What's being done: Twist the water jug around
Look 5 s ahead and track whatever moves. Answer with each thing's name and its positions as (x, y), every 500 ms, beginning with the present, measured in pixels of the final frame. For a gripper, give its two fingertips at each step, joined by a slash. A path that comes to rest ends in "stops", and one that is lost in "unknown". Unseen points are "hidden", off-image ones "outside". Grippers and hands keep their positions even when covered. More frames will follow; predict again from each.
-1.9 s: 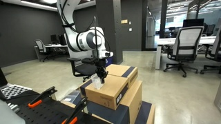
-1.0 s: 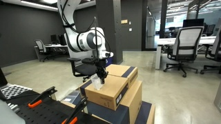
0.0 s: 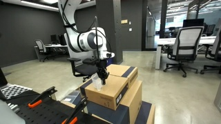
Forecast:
gripper: (104, 85)/(104, 85) (103, 84)/(103, 84) (103, 83)/(102, 83) (103, 82)/(102, 82) (102, 82)/(101, 82) (101, 83)/(101, 82) (100, 82)/(99, 82) (99, 82)/(98, 82) (98, 82)/(98, 82) (97, 82)/(96, 82) (96, 83)/(95, 82)

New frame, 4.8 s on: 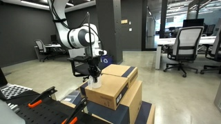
gripper: (96, 83)/(95, 82) (96, 83)/(95, 82) (95, 83)/(94, 82) (95, 83)/(95, 82) (95, 83)/(94, 83) (93, 84)/(93, 84) (92, 85)/(91, 85) (90, 86)/(90, 85) (91, 83)/(90, 83) stops

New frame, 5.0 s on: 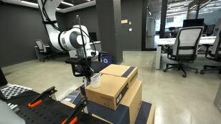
gripper: (89, 82)/(89, 82) (88, 83)/(88, 82) (87, 82)/(86, 82) (87, 82)/(86, 82) (86, 81)/(85, 81) (85, 81)/(85, 80) (86, 79)/(86, 79) (87, 79)/(86, 79) (88, 78)/(88, 78) (89, 79)/(88, 79) (90, 79)/(89, 79)

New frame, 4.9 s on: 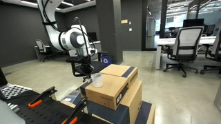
gripper: (90, 79)/(89, 79) (89, 79)/(89, 79) (88, 78)/(88, 78) (90, 78)/(89, 78) (91, 78)/(90, 78) (90, 78)/(89, 78) (90, 77)/(89, 77) (91, 76)/(91, 76) (93, 75)/(93, 75) (94, 74)/(94, 74) (92, 76)/(92, 76)

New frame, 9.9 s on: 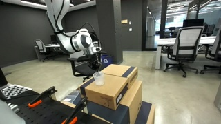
gripper: (98, 74)/(98, 74) (100, 73)/(99, 74) (102, 73)/(101, 73) (103, 73)/(102, 73) (104, 74)/(104, 74) (106, 74)/(105, 74) (106, 75)/(106, 75) (108, 75)/(107, 75) (108, 75)/(108, 75) (109, 74)/(108, 74) (110, 74)/(110, 74)

